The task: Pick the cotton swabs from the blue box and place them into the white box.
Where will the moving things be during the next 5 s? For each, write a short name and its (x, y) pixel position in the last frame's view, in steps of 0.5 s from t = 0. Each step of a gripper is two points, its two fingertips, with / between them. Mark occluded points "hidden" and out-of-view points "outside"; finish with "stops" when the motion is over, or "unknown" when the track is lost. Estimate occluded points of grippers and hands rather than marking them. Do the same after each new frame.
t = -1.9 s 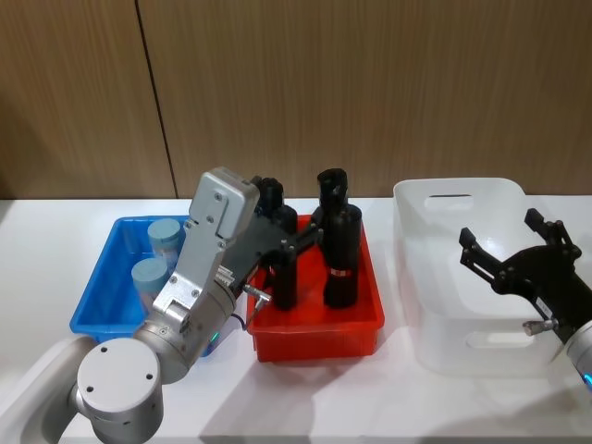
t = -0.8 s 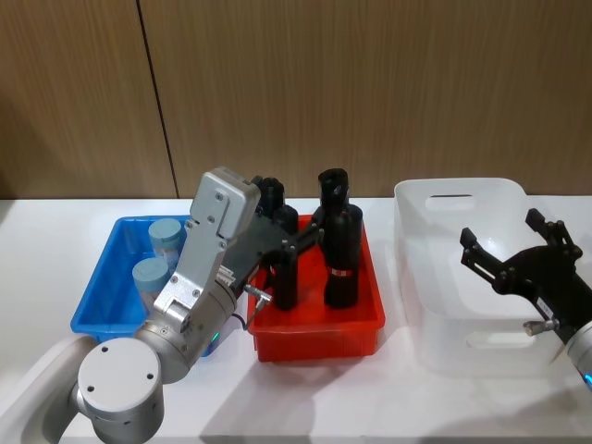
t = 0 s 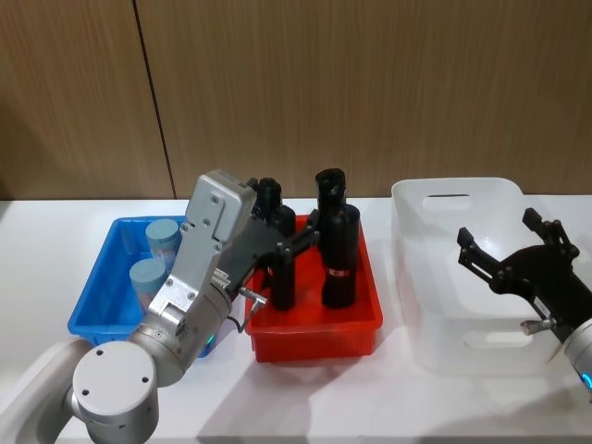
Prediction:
robot's left gripper: (250, 184)/(308, 214) (237, 193)/(295, 222) (208, 205)/(268, 229) (167, 232)/(230, 249) (136, 254)/(199, 265) (106, 267)/(169, 274) (89, 276)/(150, 279) (91, 275)/(149, 276) (106, 268)/(161, 270) (119, 272)/(170, 273) (126, 280)/(176, 280)

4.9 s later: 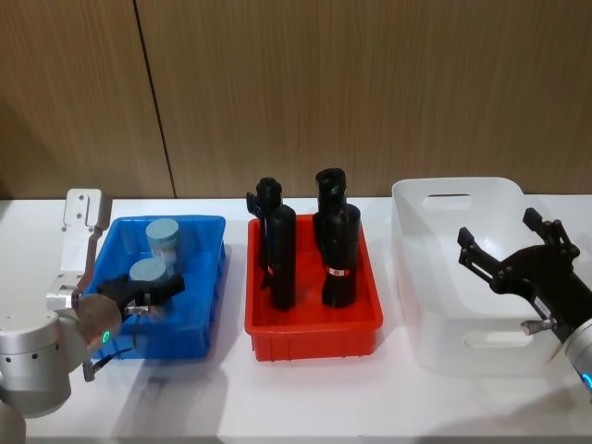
cotton swab jar with blue lid: (153, 288) (153, 288) (156, 287) (158, 283) (160, 267) (167, 242) (194, 228) (229, 226) (258, 226) (285, 225) (320, 226)
robot's left gripper: (125, 279)/(175, 279) (130, 280)/(179, 280) (137, 274)/(179, 277) (143, 271)/(175, 274) (143, 253)/(176, 257) (151, 224)/(185, 231) (180, 206)/(215, 218) (219, 204)/(252, 220) (245, 203)/(277, 218) (277, 201)/(304, 217) (316, 201)/(339, 220)

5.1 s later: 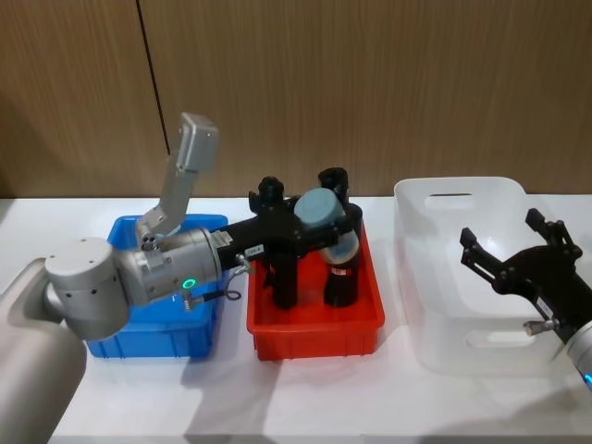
cotton swab jar with blue lid: (327, 227) (355, 232) (355, 250) (350, 262) (343, 265) stops
robot's left gripper: (324, 201)/(346, 220) (356, 207)/(375, 229) (364, 225)/(379, 248) (354, 237)/(369, 262) (347, 237)/(363, 263) stops
robot's right gripper: (464, 236)/(527, 217) (464, 236)/(527, 217) (464, 236)/(527, 217) (464, 236)/(527, 217) (464, 236)/(527, 217) (457, 239)/(518, 217) (436, 253)/(491, 221) (421, 279)/(465, 237) (414, 312)/(447, 265) (401, 318)/(429, 271) (385, 307)/(414, 263)

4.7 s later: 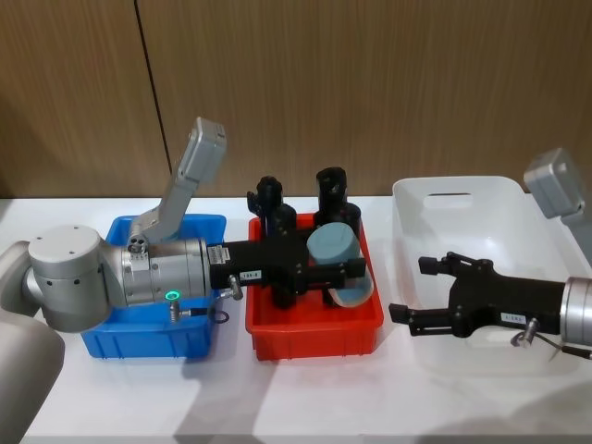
robot's right gripper: (394, 313)/(422, 268) (377, 303)/(405, 261) (360, 298)/(388, 258) (344, 298)/(372, 258) (336, 298)/(365, 256) (333, 296)/(363, 254) (330, 303)/(359, 261) (328, 303)/(357, 262) (327, 295)/(350, 263) (326, 290)/(346, 263) (325, 290)/(345, 263)

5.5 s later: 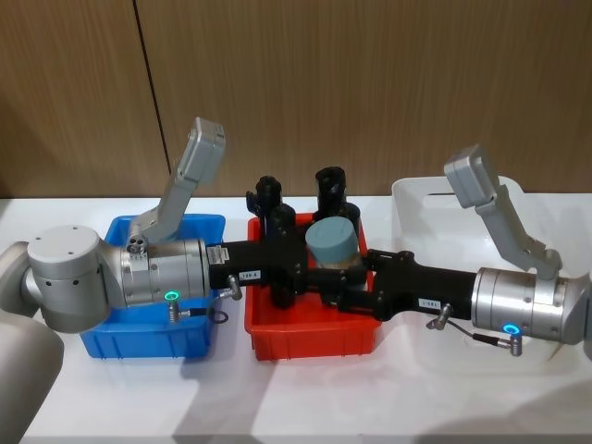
cotton swab jar with blue lid: (337, 259) (349, 252) (377, 242) (409, 226) (439, 217) (465, 234) (475, 290) (485, 287) stops
robot's right gripper: (325, 290)/(345, 263) (338, 282)/(358, 256) (363, 273)/(383, 248) (393, 256)/(414, 234) (427, 238)/(452, 219) (455, 252)/(481, 235) (474, 275)/(502, 257) (475, 284)/(513, 257) (467, 273)/(505, 246) (464, 240)/(505, 212) (466, 219)/(511, 192)

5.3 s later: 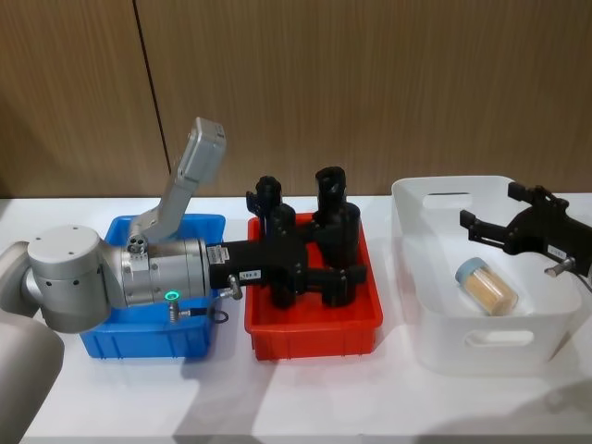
robot's left gripper: (340, 231)/(363, 271) (333, 228)/(363, 268) (323, 222)/(360, 262) (308, 213)/(351, 251) (291, 202)/(340, 237) (270, 190)/(325, 223) (253, 182)/(312, 212) (253, 181)/(312, 211) (250, 183)/(309, 213) (234, 195)/(293, 221) (218, 218)/(274, 238)
robot's right gripper: (465, 218)/(511, 191) (455, 227)/(506, 201) (455, 234)/(512, 211) (465, 236)/(527, 217) stops

